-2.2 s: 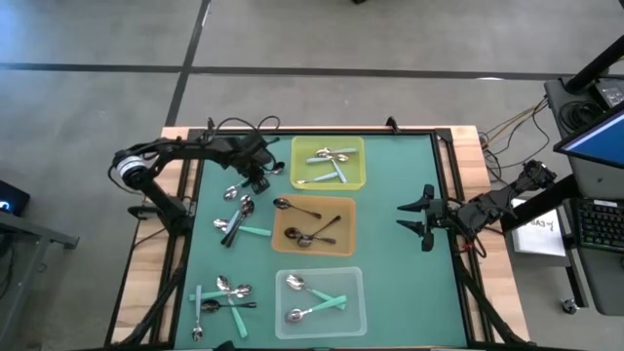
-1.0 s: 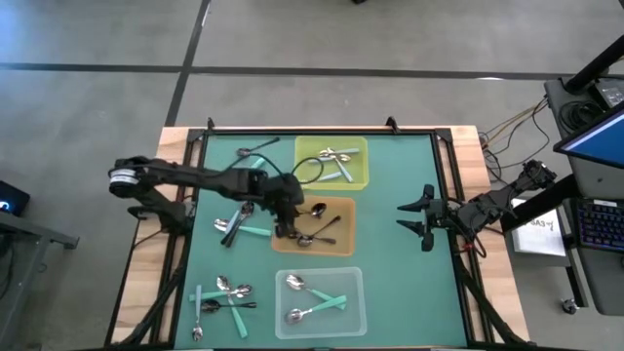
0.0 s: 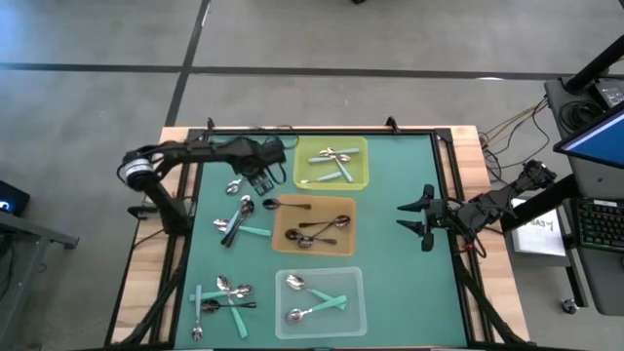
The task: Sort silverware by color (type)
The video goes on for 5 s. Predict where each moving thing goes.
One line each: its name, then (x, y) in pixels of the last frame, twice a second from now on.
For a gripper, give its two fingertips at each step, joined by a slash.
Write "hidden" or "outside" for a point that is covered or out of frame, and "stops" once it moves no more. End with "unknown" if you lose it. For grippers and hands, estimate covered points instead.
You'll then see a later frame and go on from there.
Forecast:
green-handled spoon: (247, 175) (247, 175) (248, 175) (247, 169) (275, 204) (300, 256) (316, 296) (319, 320) (320, 327) stops
robot's left gripper: (251, 168)/(256, 175) (252, 164)/(257, 170) (255, 171)/(258, 175) (255, 163)/(256, 164) (282, 189)/(284, 191) (310, 253)/(311, 256) (319, 284)/(319, 289) (313, 283)/(313, 288) (293, 256)/(294, 262) (246, 228)/(250, 231) (235, 212)/(239, 215)

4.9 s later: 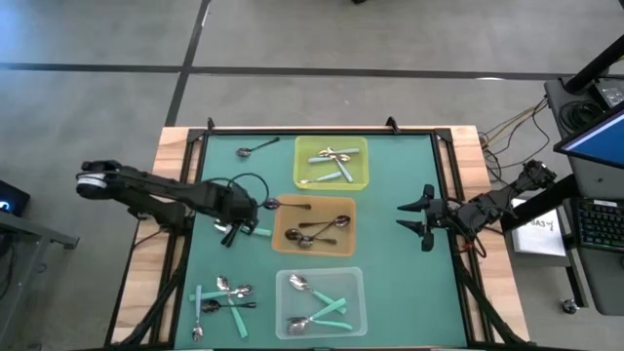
blue-handled spoon: (237, 214) (237, 214) (241, 212) (243, 212) (244, 208) (256, 183) (297, 161) (319, 156) (336, 165) stops
robot's left gripper: (237, 216)/(241, 218) (231, 213)/(235, 215) (239, 208)/(242, 210) (238, 213)/(242, 215) (241, 211)/(242, 212) (252, 186)/(253, 187) (295, 162)/(296, 163) (315, 155)/(317, 158) (285, 147)/(288, 150) (241, 170)/(244, 173) (230, 212)/(233, 215)

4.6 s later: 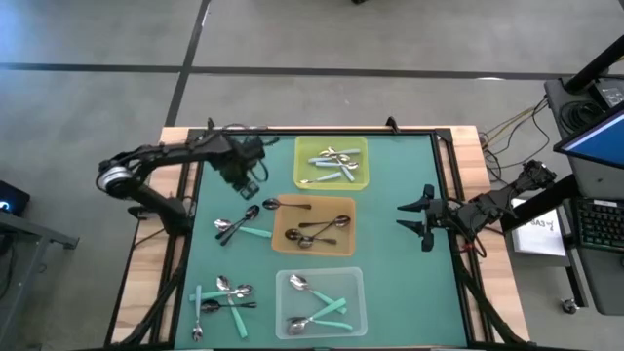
black spoon: (239, 222) (239, 222) (237, 217) (237, 213) (249, 200) (266, 191) (281, 202) (296, 214) (305, 220) stops
robot's left gripper: (238, 182)/(241, 186) (238, 219)/(241, 222) (235, 216)/(238, 219) (237, 216)/(238, 217) (243, 200)/(243, 200) (275, 194)/(275, 194) (302, 216)/(303, 217) (287, 210)/(290, 216) (250, 219)/(255, 223) (246, 225)/(247, 232) (244, 228)/(246, 234)

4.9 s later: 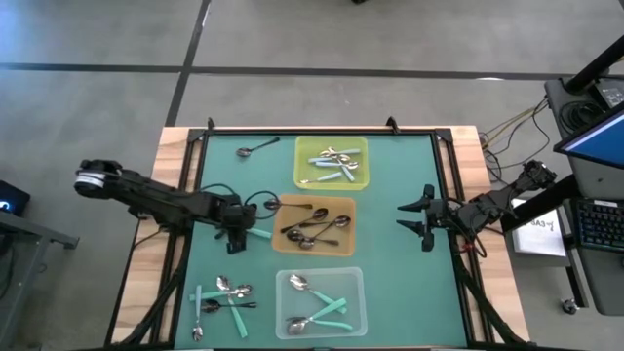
green-handled spoon: (243, 229) (244, 216) (246, 202) (248, 189) (274, 221) (301, 253) (309, 281) (322, 287) stops
robot's left gripper: (245, 227)/(246, 234) (247, 229)/(247, 230) (250, 207)/(251, 208) (250, 191)/(251, 191) (273, 190)/(274, 191) (307, 249)/(307, 250) (312, 285)/(312, 287) (305, 299)/(301, 308) (279, 303)/(274, 310) (243, 311)/(239, 319) (242, 301)/(239, 310)

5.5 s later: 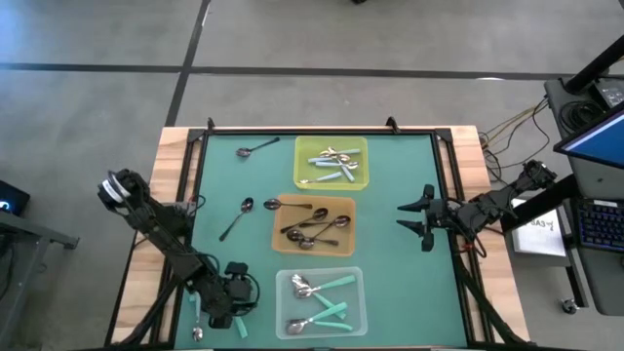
black spoon: (227, 306) (235, 298) (249, 283) (283, 240) (302, 219) stops
black spoon: (237, 218) (237, 218) (237, 218) (237, 218) (237, 218) (237, 218) (237, 218) (237, 218) (236, 214) (260, 195) (279, 199)
robot's left gripper: (250, 302)/(248, 310) (251, 306)/(251, 306) (274, 285)/(274, 285) (311, 229)/(311, 229) (325, 210)/(325, 214) (280, 189)/(284, 194) (239, 210)/(244, 213) (236, 214)/(241, 217) (240, 216)/(240, 216) (261, 188)/(261, 188) (305, 204)/(305, 204)

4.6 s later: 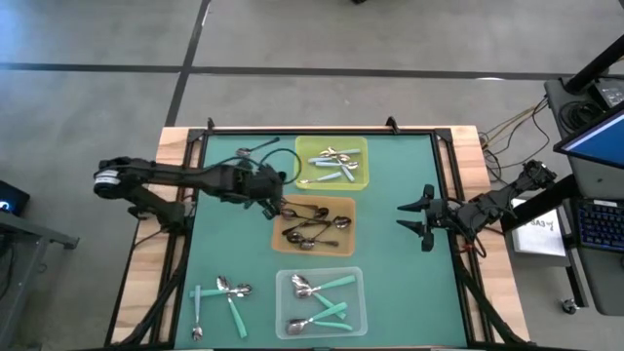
black spoon: (266, 190) (283, 201) (299, 213) (309, 219) stops
green-handled spoon: (232, 305) (232, 305) (232, 305) (232, 305) (232, 306) (231, 312) (236, 302) (233, 290) (232, 289) (234, 284) (242, 282)
green-handled spoon: (221, 292) (221, 292) (221, 292) (221, 292) (222, 293) (224, 298) (230, 292) (230, 285) (229, 283) (231, 275) (241, 269)
robot's left gripper: (269, 188)/(269, 188) (306, 205)/(306, 205) (308, 209)/(311, 214) (266, 245)/(269, 252) (233, 285)/(235, 292) (229, 290)/(230, 297) (237, 278)/(238, 284) (245, 270)/(246, 277) (237, 261)/(236, 267) (237, 262)/(236, 267) (239, 269)/(239, 271)

